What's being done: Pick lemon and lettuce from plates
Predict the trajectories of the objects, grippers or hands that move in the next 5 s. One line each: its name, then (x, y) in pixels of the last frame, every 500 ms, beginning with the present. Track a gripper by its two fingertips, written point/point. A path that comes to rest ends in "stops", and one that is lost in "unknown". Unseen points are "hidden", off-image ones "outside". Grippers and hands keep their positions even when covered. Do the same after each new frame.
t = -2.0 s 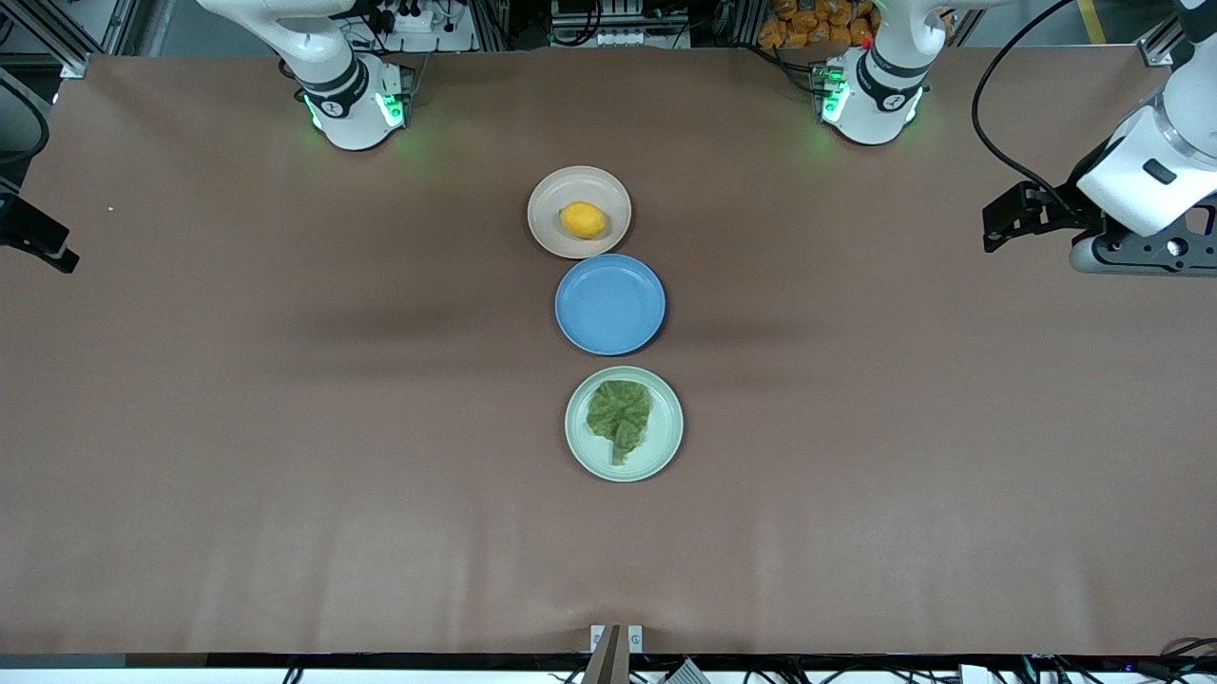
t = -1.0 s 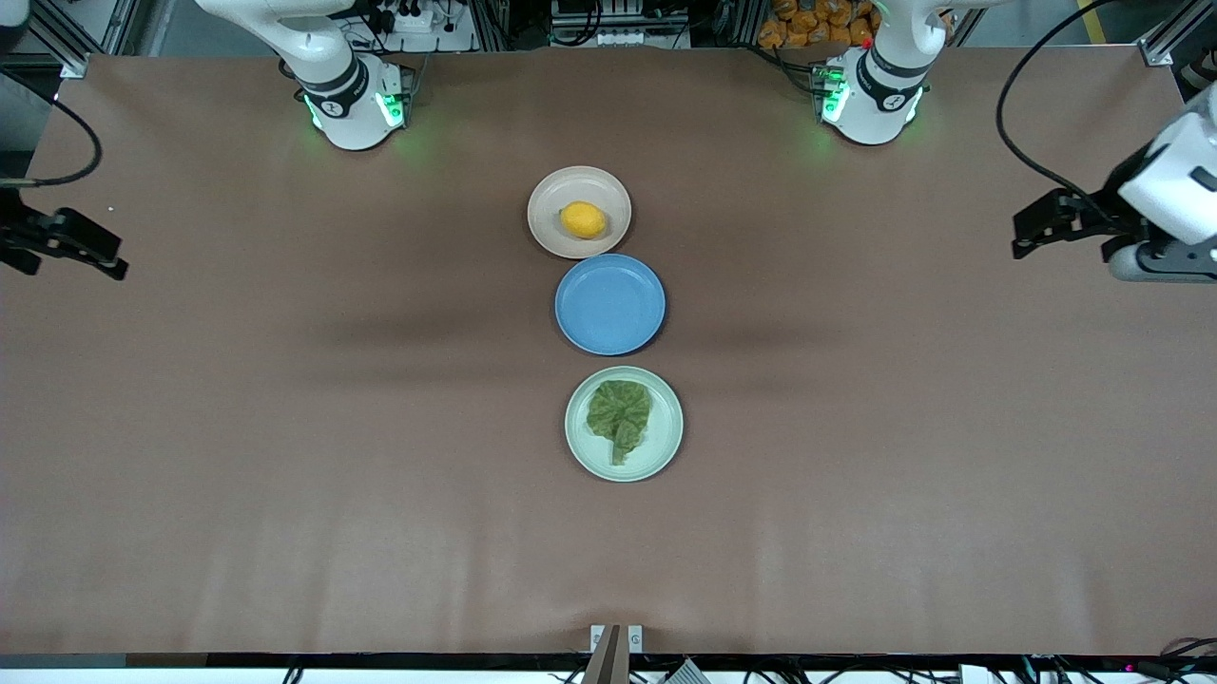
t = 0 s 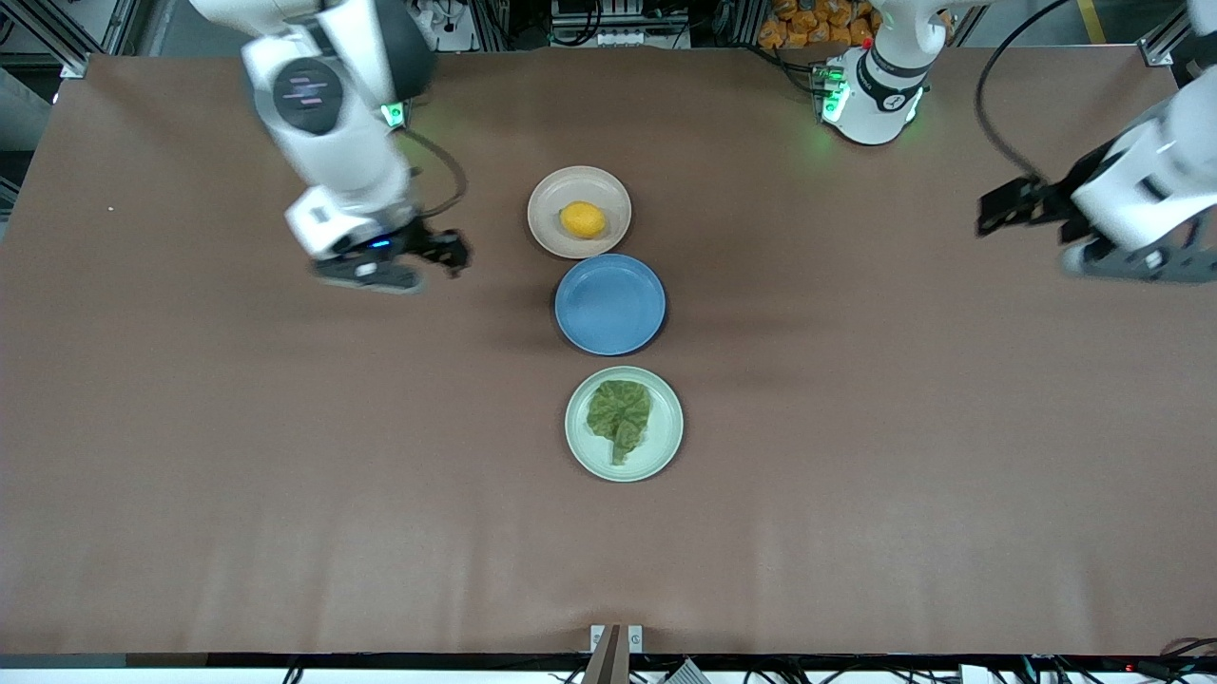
yellow lemon: (584, 220) (585, 222) (585, 223) (586, 224) (586, 225) (586, 226) (587, 228) (575, 234) (499, 273) (407, 309) (307, 326)
green lettuce leaf: (618, 416) (618, 416) (618, 416) (618, 416) (618, 416) (618, 416) (618, 416) (620, 419) (623, 427) (634, 432) (660, 427)
robot's left gripper: (983, 228)/(1062, 233) (837, 315)/(905, 323) (754, 367)/(816, 375) (698, 405)/(754, 410) (626, 408)/(678, 408) (610, 414)/(660, 411) (616, 414)/(664, 411) (610, 406)/(658, 405) (616, 406)/(651, 405) (625, 409)/(628, 408) (635, 412)/(638, 412)
robot's right gripper: (392, 263)/(452, 271) (519, 218)/(573, 221) (550, 219)/(599, 222) (560, 218)/(606, 218) (560, 222)/(603, 223) (562, 225)/(600, 225) (565, 226)/(604, 226) (553, 236)/(595, 233) (495, 270)/(542, 265) (372, 321)/(425, 313) (276, 344)/(329, 337)

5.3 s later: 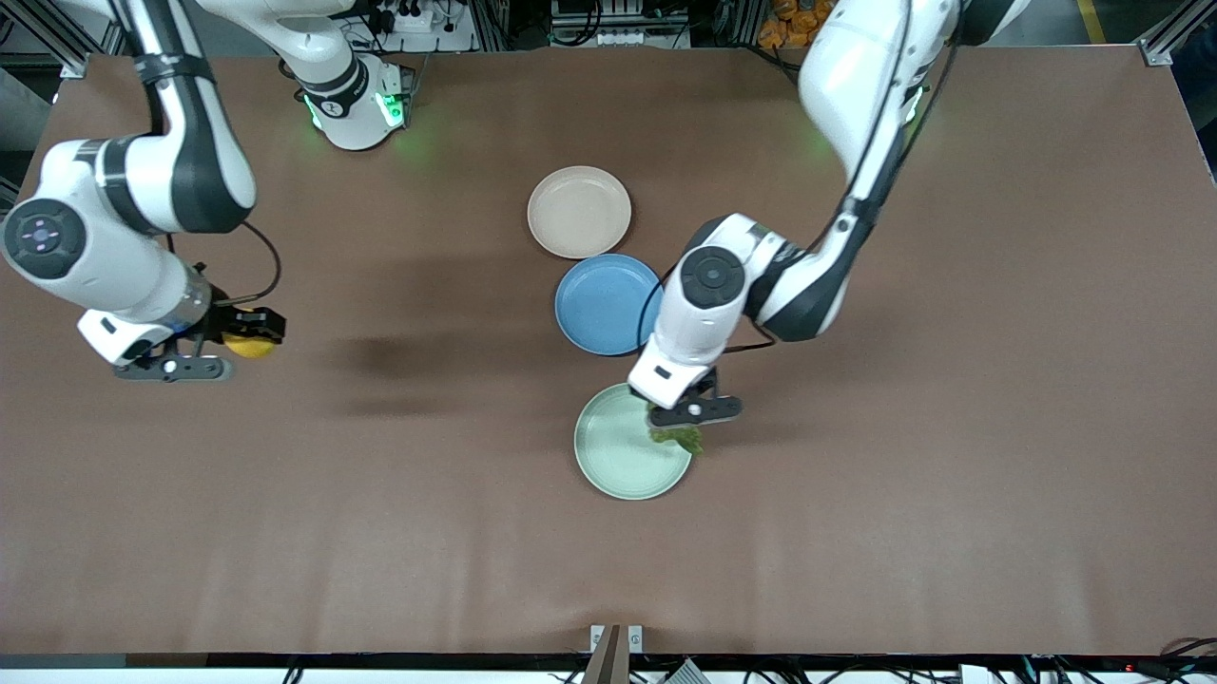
yellow lemon: (249, 336) (258, 354) (266, 371) (268, 380) (309, 365) (316, 367) (316, 371) (306, 380) stops
green lettuce leaf: (675, 424) hidden hidden (867, 399) (887, 396) stops
robot's left gripper: (661, 401)/(664, 401) (758, 397)/(762, 396) (817, 397)/(820, 397) (850, 371)/(857, 369) (857, 376)/(902, 370) (874, 377)/(934, 370) (945, 327)/(1016, 323) (967, 274)/(1046, 276) (987, 246)/(1071, 253) stops
robot's right gripper: (225, 338)/(277, 337) (222, 349)/(269, 352) (242, 373)/(287, 376) (245, 380)/(288, 385) (250, 382)/(296, 391) (233, 395)/(281, 404) (199, 371)/(251, 380) (140, 341)/(200, 350) (65, 282)/(137, 292) (18, 246)/(96, 255) (8, 230)/(88, 239)

